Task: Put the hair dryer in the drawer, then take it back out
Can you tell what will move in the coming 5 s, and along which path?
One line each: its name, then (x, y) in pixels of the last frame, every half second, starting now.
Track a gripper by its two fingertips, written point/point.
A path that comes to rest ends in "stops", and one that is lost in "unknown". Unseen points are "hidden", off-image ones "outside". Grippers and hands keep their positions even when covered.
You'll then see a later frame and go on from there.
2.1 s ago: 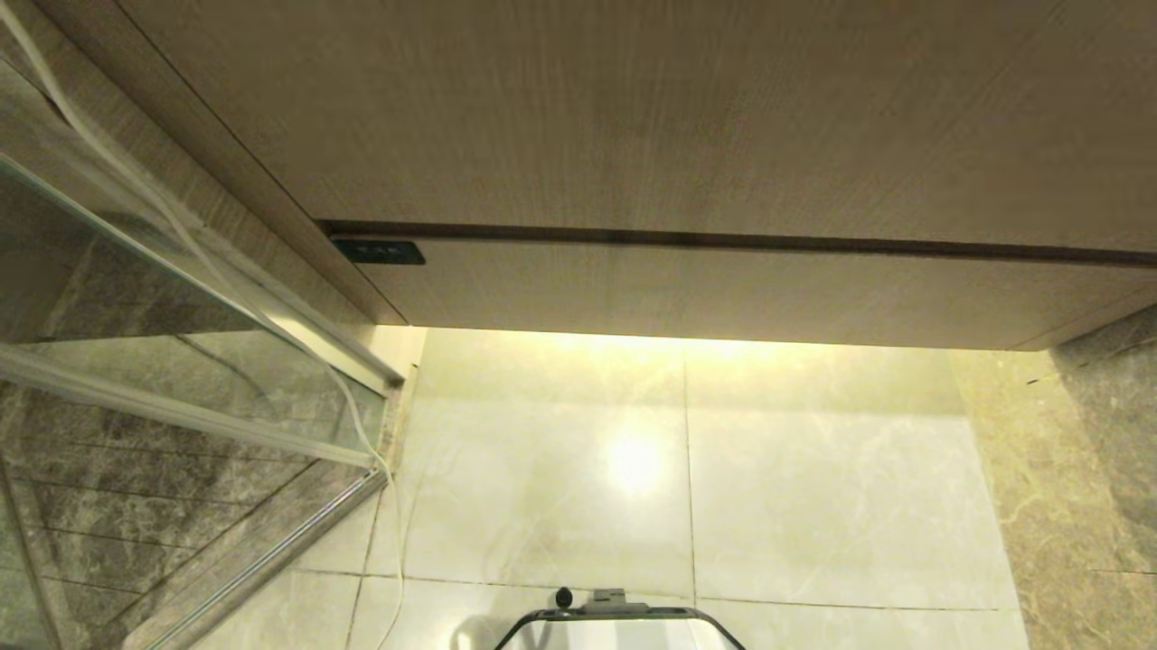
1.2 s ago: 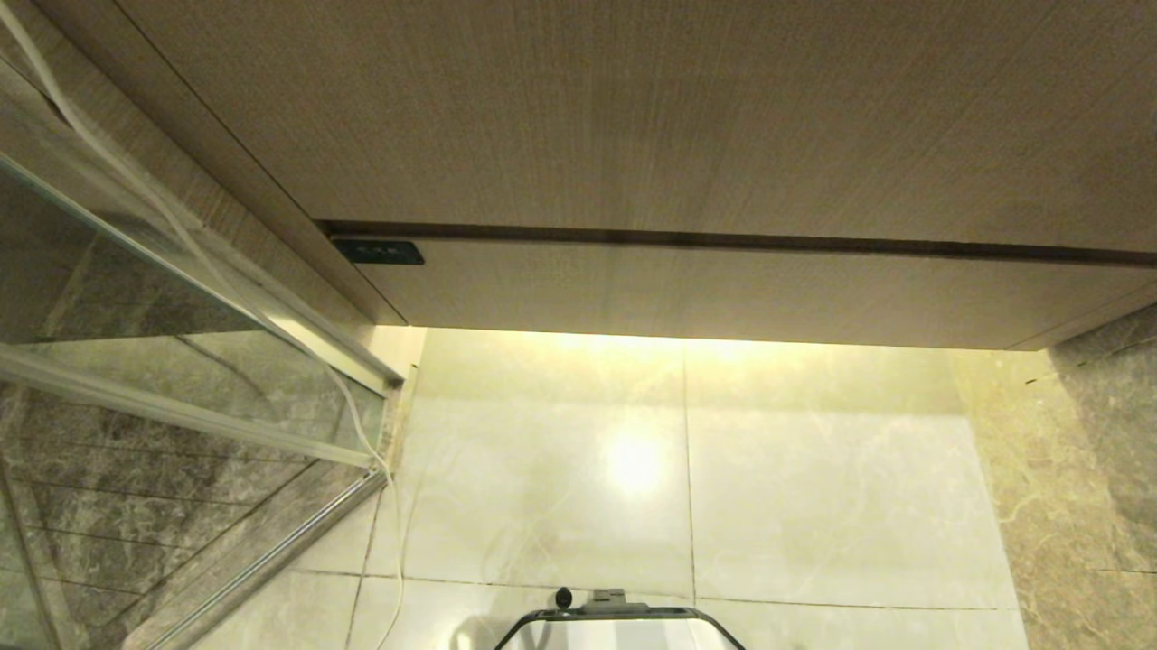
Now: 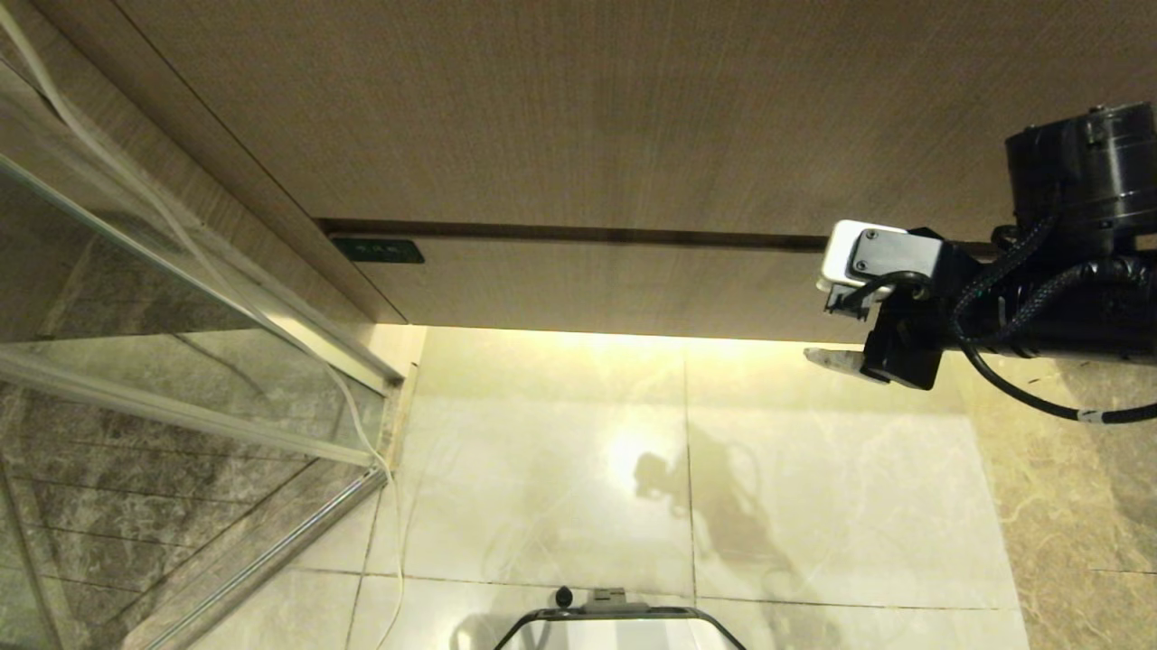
wooden drawer: (720, 274) (720, 274) (720, 274) (720, 274) (720, 274) (720, 278) (720, 285) (721, 308) (723, 345) (722, 343) (723, 359)
right gripper: (830, 271)/(804, 352) (835, 241)/(809, 340) (828, 246)/(804, 341) (811, 244)/(787, 332) (795, 242)/(774, 325) (806, 251)/(790, 331) (825, 265)/(817, 341) (834, 297)/(830, 373) (846, 362)/(854, 432) (862, 377)/(888, 454) (934, 407)/(933, 485)

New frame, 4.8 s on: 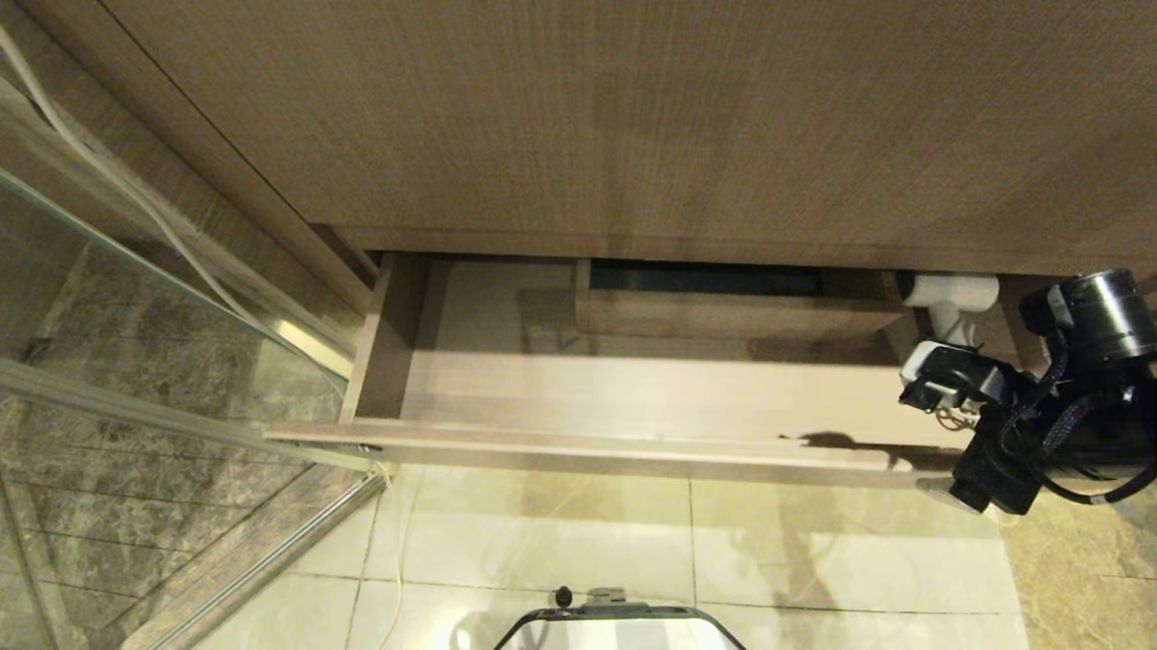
wooden drawer: (723, 365) (723, 351) (722, 326) (721, 311) (721, 313) (722, 324) (723, 336) (723, 352) (725, 374) (729, 411) (734, 446)
white hair dryer: (956, 334) (951, 319) (941, 288) (934, 269) (935, 272) (939, 283) (943, 298) (953, 321) (962, 345) (973, 382) (983, 418)
right gripper: (899, 406)/(913, 482) (988, 408)/(964, 489) (1055, 418)/(998, 501) (1082, 424)/(1002, 506) (1059, 381)/(966, 442) (1038, 334)/(944, 373) (1023, 328)/(945, 359) (1044, 350)/(972, 372) (1083, 368)/(1018, 394) (1061, 368)/(1004, 395) (1045, 371)/(994, 400)

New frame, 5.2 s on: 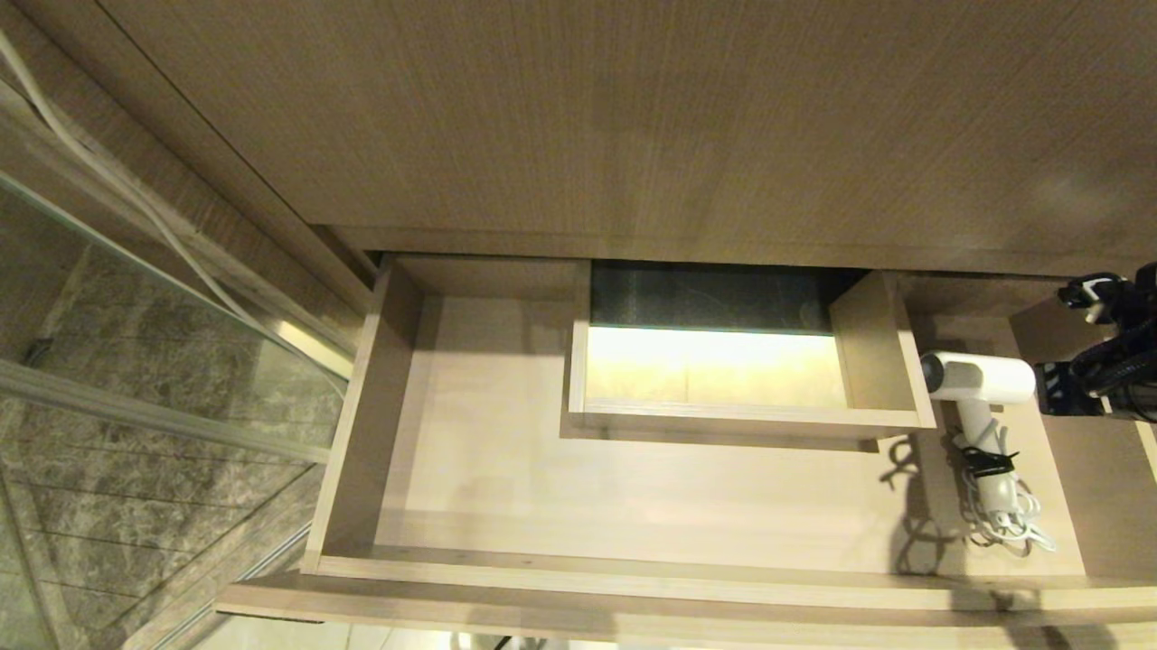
white hair dryer: (985, 430) (985, 430) (985, 430) (985, 430) (985, 430) (992, 426) (999, 422) (1039, 408) (1103, 388) (1155, 365) hidden
right gripper: (1045, 376)/(992, 406) (1026, 376)/(979, 411) (1011, 377)/(966, 413) (998, 381)/(953, 413) (985, 385)/(940, 413) (988, 391)/(951, 416) (991, 398)/(963, 419) (1032, 387)/(1006, 409) (1097, 365)/(1070, 390) outside outside

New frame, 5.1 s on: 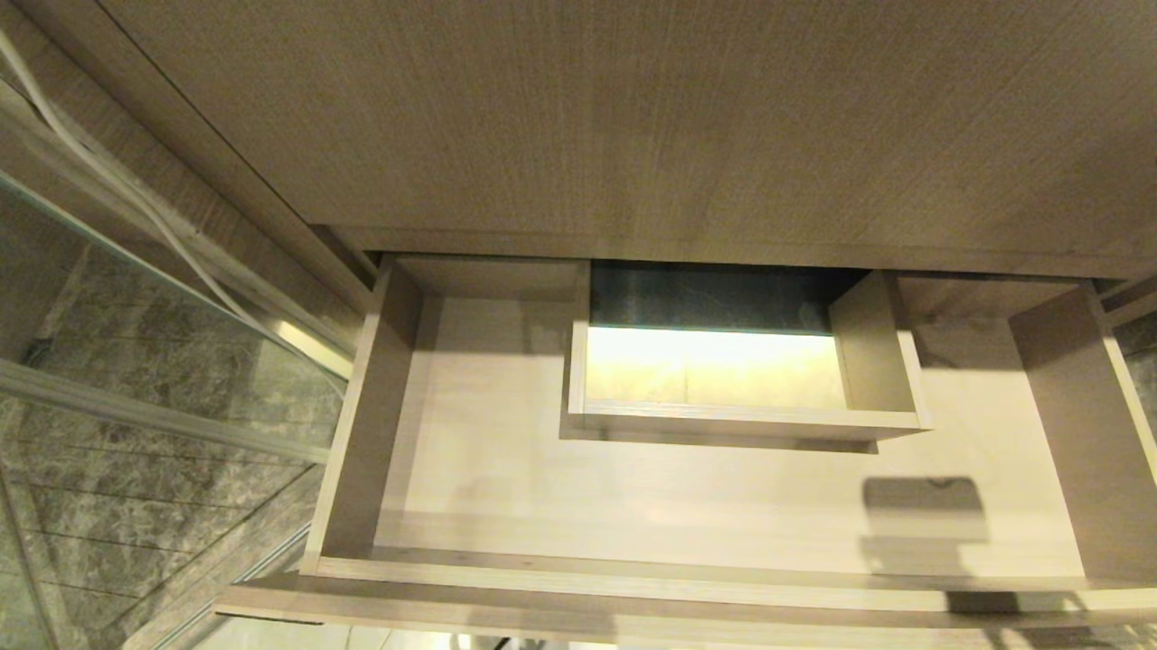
wooden drawer: (736, 457) (732, 462) (724, 465) (716, 471) (709, 477) (707, 478) (702, 480) (698, 480) (701, 503) (705, 532) (707, 542)

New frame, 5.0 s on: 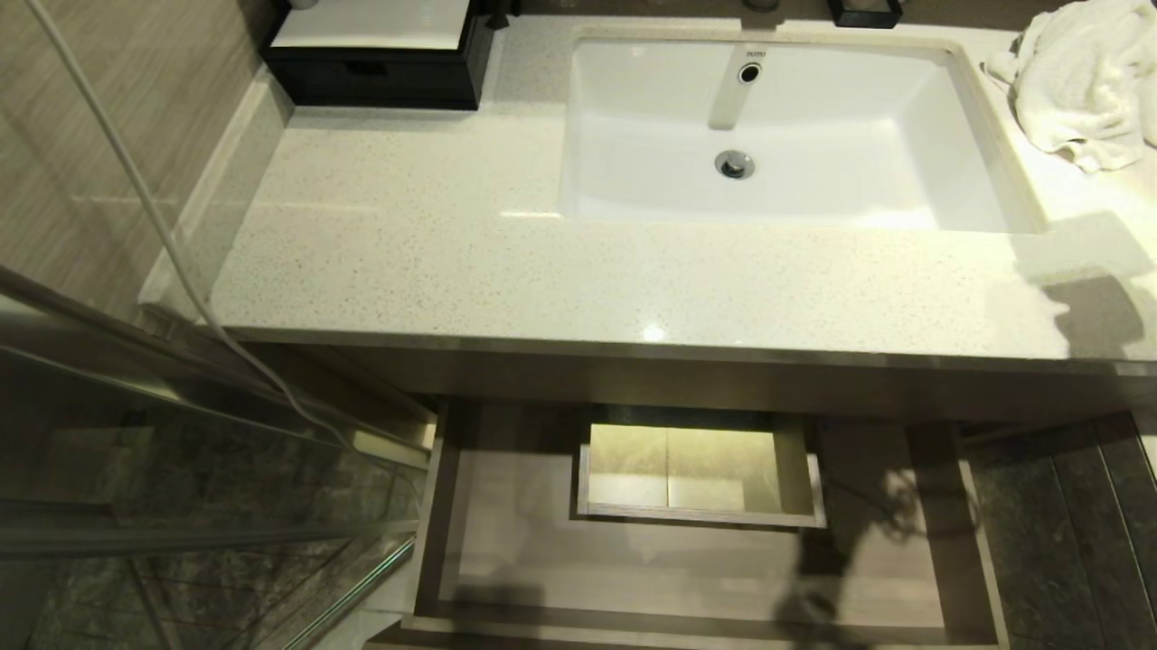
wooden drawer: (707, 542) (707, 542) (707, 542) (707, 542) (707, 542) (706, 534) (701, 499) (696, 452) (692, 410) (694, 395) (698, 389)
white hair dryer: hidden hidden (1114, 186) (1113, 186) (1112, 186) (1106, 175) (1081, 140) (1049, 95) (1021, 61) (1037, 30) (1054, 13)

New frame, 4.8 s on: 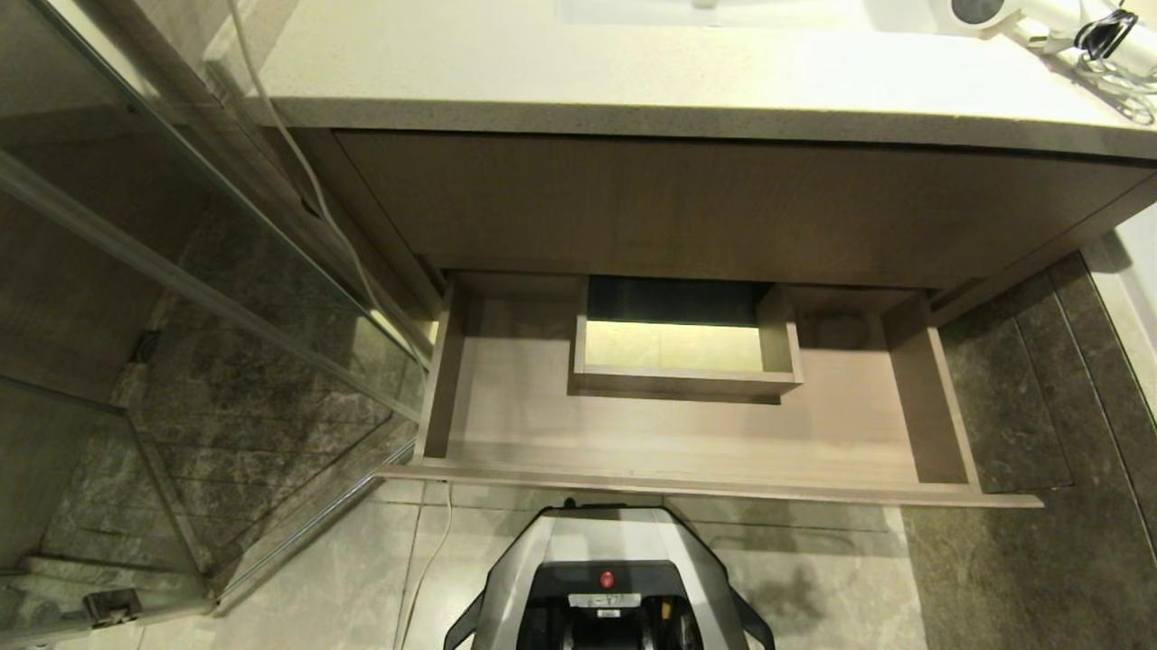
wooden drawer: (696, 392) (702, 384) (712, 372) (722, 387) (728, 415) (733, 441) (734, 451) stops
right gripper: outside outside outside outside outside outside outside outside (1108, 589)/(1101, 616) (1090, 587)/(1082, 612) (1068, 585)/(1059, 608)

